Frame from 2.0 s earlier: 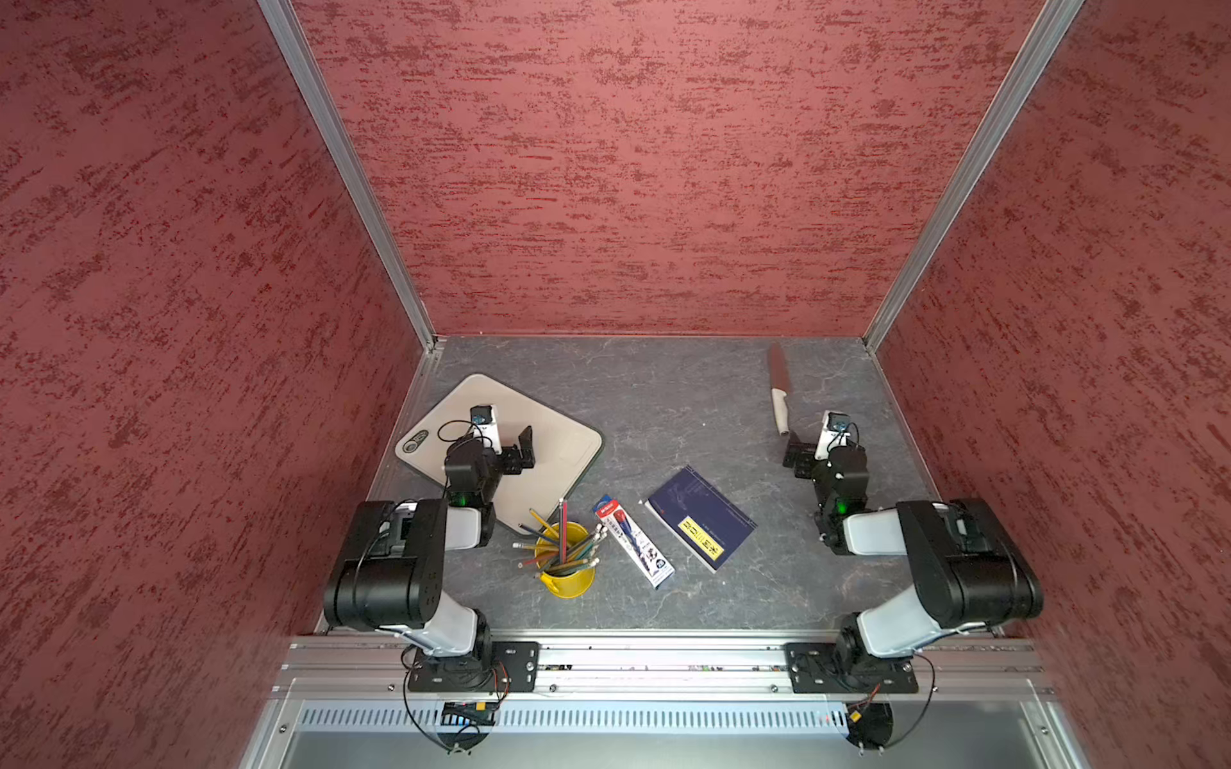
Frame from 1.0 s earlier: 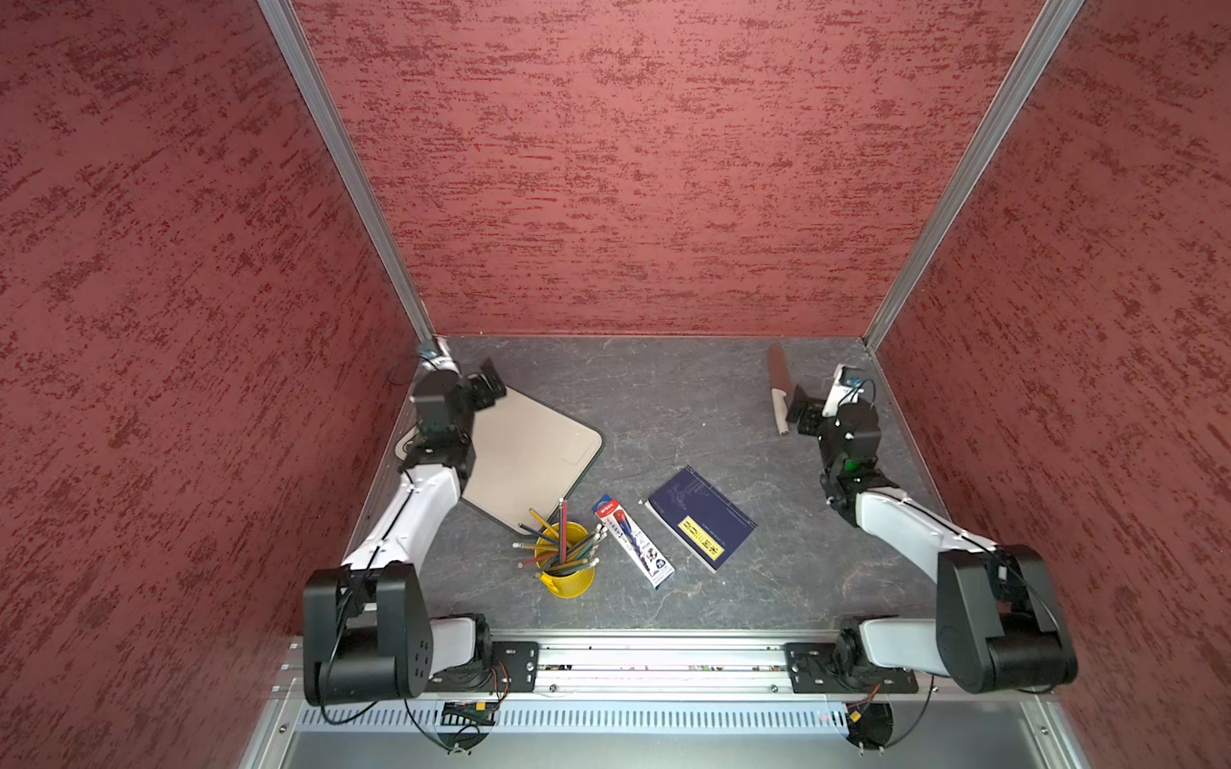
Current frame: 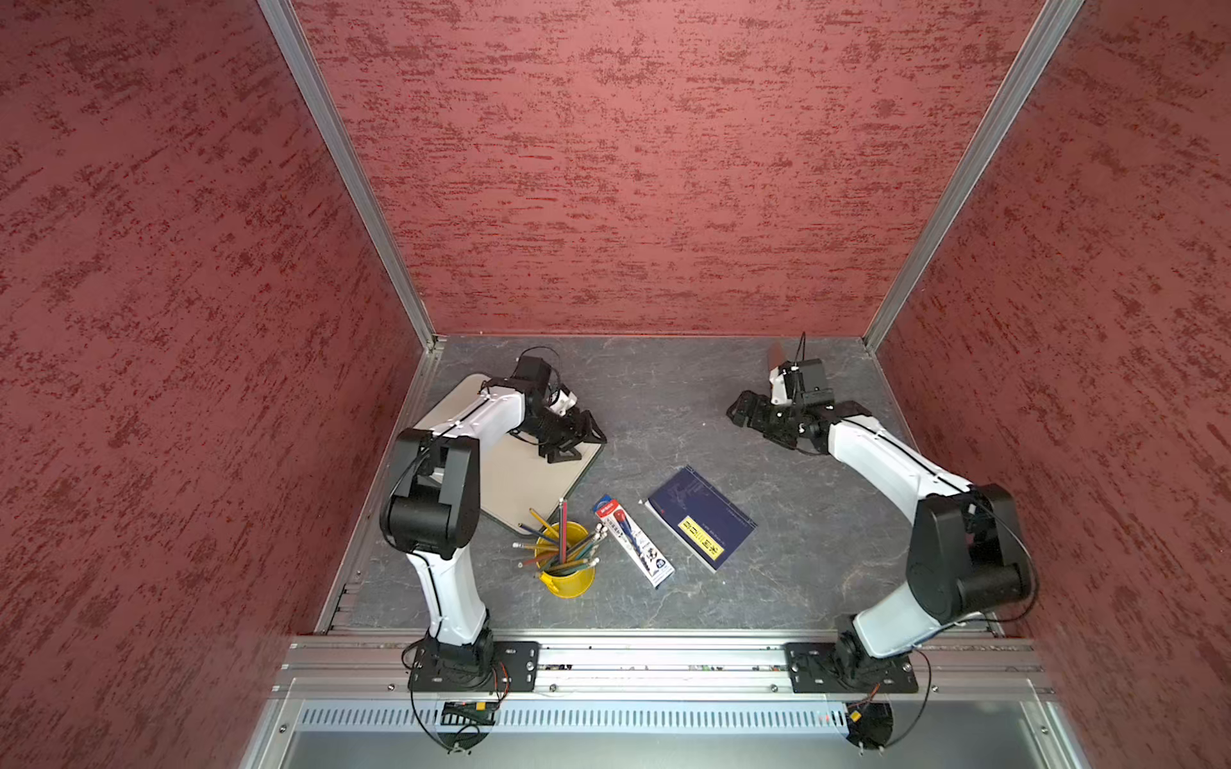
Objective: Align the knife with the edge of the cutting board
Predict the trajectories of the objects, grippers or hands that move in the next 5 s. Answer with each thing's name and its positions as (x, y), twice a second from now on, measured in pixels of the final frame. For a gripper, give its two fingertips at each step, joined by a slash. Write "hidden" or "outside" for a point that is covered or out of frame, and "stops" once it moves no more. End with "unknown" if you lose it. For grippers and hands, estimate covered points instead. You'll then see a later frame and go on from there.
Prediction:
beige cutting board: (500, 448) (500, 448) (510, 450) (535, 448) (536, 450) (542, 452) (542, 452) (557, 447) (598, 428) (619, 421) (616, 421)
white, red and blue pencil box: (635, 540) (635, 540) (635, 540) (644, 544) (644, 544) (644, 544) (644, 544) (651, 544) (676, 522) (692, 515) (693, 515)
dark blue notebook with yellow label: (700, 517) (700, 517) (700, 517) (700, 517) (700, 517) (700, 517) (700, 517) (703, 517) (747, 523) (760, 527) (760, 527)
robot's left gripper: (581, 456)/(605, 441) (584, 464)/(608, 449) (598, 464)/(621, 452) (635, 435)/(654, 420) (551, 408)/(571, 388) (525, 472)/(549, 450) (519, 476)/(544, 455) (512, 479)/(537, 456) (512, 480)/(537, 458) (515, 472)/(539, 449) (517, 430)/(539, 408)
robot's right gripper: (728, 412)/(763, 429) (721, 422)/(756, 439) (716, 426)/(750, 446) (688, 444)/(722, 465) (624, 450)/(654, 459) (623, 469)/(654, 463) (625, 466)/(655, 459) (648, 434)/(677, 431) (698, 402)/(725, 405) (725, 408)/(755, 419) (689, 437)/(722, 452)

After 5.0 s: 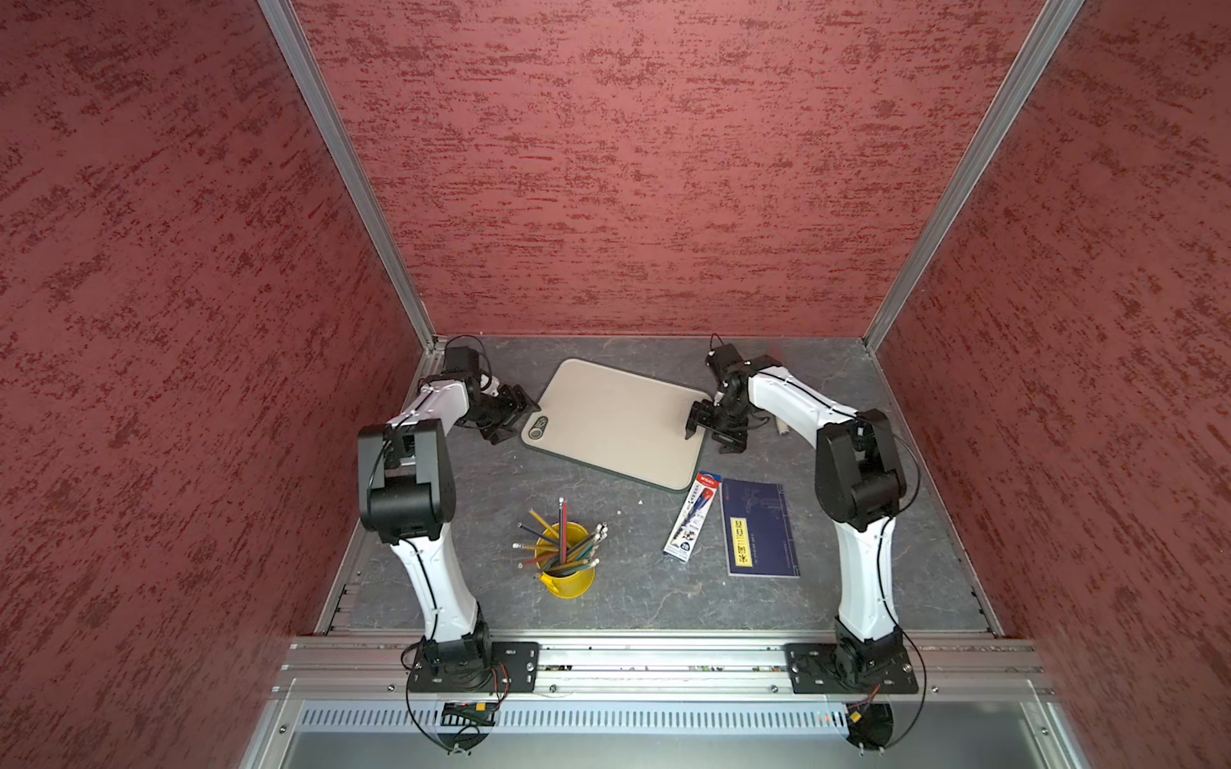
beige cutting board: (615, 421) (625, 420) (637, 412) (651, 424) (660, 436) (644, 433) (639, 433) (652, 427) stops
white, red and blue pencil box: (692, 515) (703, 515) (709, 514) (707, 527) (706, 540) stops
dark blue notebook with yellow label: (760, 527) (764, 531) (767, 534) (769, 538) (775, 548) stops
robot's left gripper: (517, 430)/(538, 408) (526, 420)/(546, 399) (549, 431)/(570, 413) (566, 459)/(589, 440) (568, 459)/(591, 440) (554, 458)/(578, 439) (548, 457)/(573, 438) (562, 457)/(587, 437) (567, 458)/(594, 436) (558, 445)/(584, 422) (539, 471)/(567, 445)
robot's right gripper: (689, 435)/(722, 450) (684, 446)/(719, 466) (692, 419)/(725, 439) (711, 415)/(742, 435) (718, 442)/(749, 463) (699, 443)/(733, 460) (694, 440)/(729, 457) (705, 423)/(741, 443) (710, 410)/(747, 428) (738, 405)/(777, 423) (766, 389)/(803, 403)

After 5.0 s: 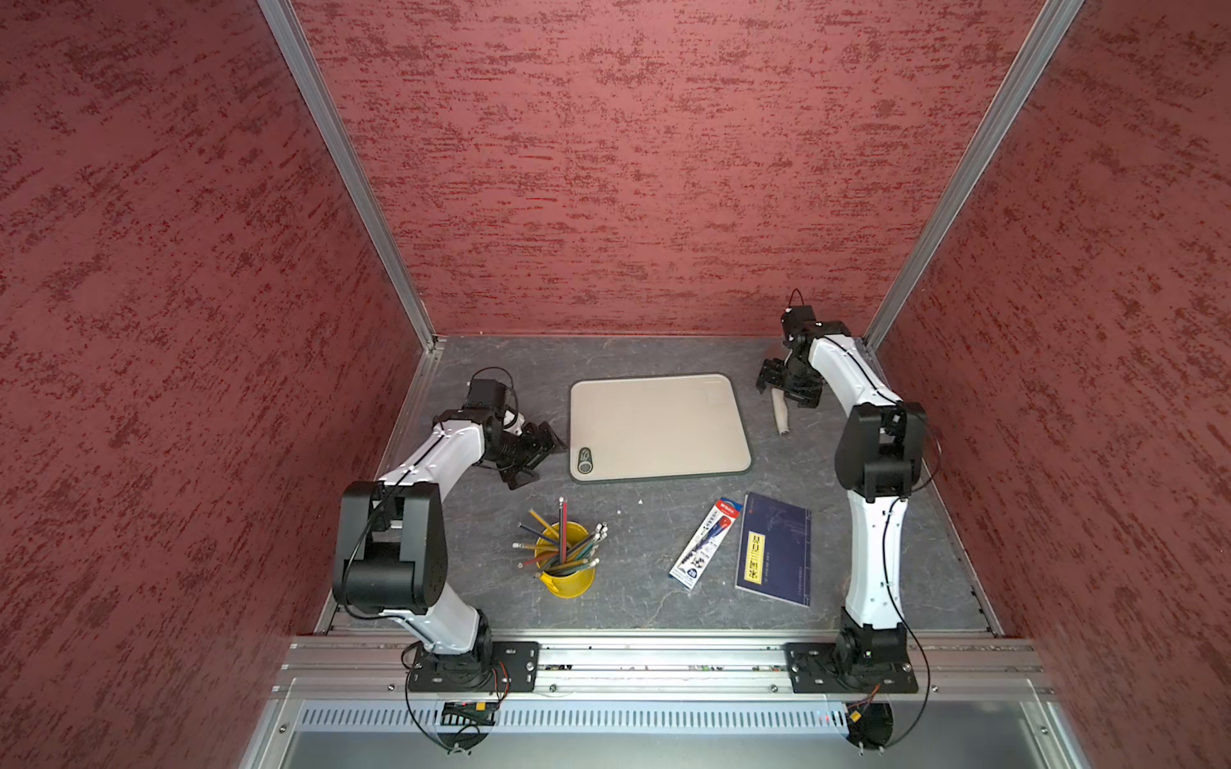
white-handled knife: (779, 386) (779, 386) (781, 387) (772, 399) (744, 441) (743, 473) (728, 487) (704, 478) (729, 484) (741, 481) (731, 475)
white, red and blue pencil box: (706, 540) (706, 540) (706, 540) (706, 540) (706, 540) (705, 536) (696, 534) (681, 533) stops
robot's left gripper: (539, 475)/(567, 449) (535, 483)/(564, 457) (533, 485)/(562, 459) (533, 486)/(562, 461) (535, 485)/(563, 461) (538, 487)/(566, 463) (536, 497)/(565, 474) (536, 498)/(565, 475) (533, 499)/(563, 476) (530, 501)/(562, 479) (519, 513)/(554, 490)
robot's right gripper: (767, 391)/(802, 404) (769, 401)/(796, 409) (774, 406)/(786, 410) (769, 409)/(782, 414) (727, 465)/(742, 468) (730, 521)/(746, 523) (727, 517)/(741, 518) (694, 507)/(709, 506) (730, 513)/(744, 512) (736, 509)/(750, 508) (729, 503)/(743, 501)

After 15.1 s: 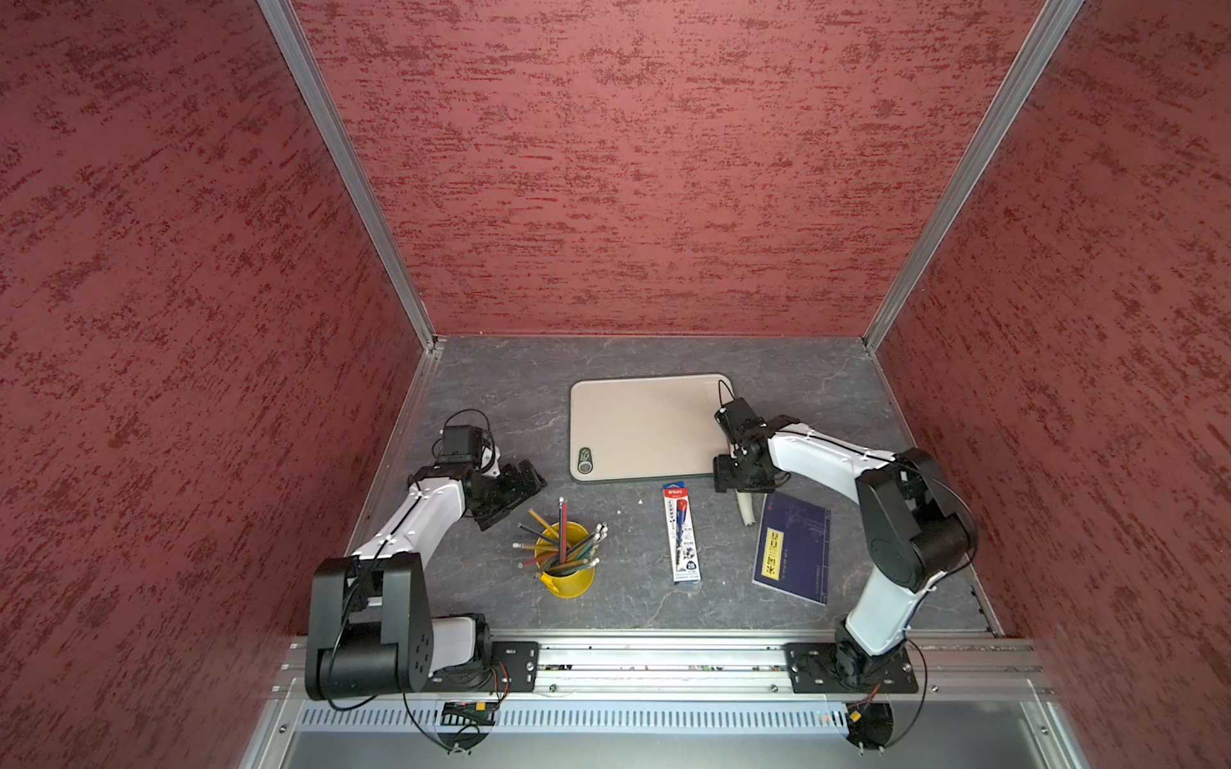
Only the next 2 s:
robot's left gripper: (509, 510)/(545, 484) (508, 506)/(544, 481) (475, 439)/(516, 416) (461, 462)/(507, 447) (475, 439)/(518, 431)
robot's right gripper: (720, 486)/(751, 486) (723, 474)/(767, 475) (762, 379)/(815, 385) (800, 449)/(853, 459) (794, 440)/(840, 447)

